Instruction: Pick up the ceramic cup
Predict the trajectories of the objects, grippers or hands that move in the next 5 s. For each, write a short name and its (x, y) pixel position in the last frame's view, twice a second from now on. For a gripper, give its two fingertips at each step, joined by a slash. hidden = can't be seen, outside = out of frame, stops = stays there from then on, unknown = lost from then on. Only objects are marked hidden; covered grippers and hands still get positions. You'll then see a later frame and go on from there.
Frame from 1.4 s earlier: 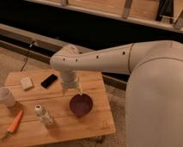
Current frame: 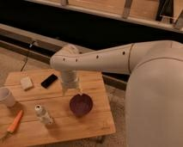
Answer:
robot's right gripper: (64, 96)/(82, 94) (64, 96)/(82, 94) (64, 96)/(82, 94) (59, 90)/(77, 87) (38, 83)/(57, 77) (19, 83)/(39, 73) (5, 87)/(24, 76) (0, 89)/(19, 79) (0, 91)/(19, 81) (1, 94)/(19, 84) (9, 97)/(16, 93)

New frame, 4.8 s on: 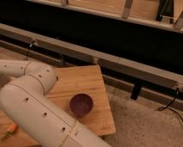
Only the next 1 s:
robot's right gripper: (5, 97)/(18, 89) (14, 97)/(15, 96) (13, 86)/(14, 86)

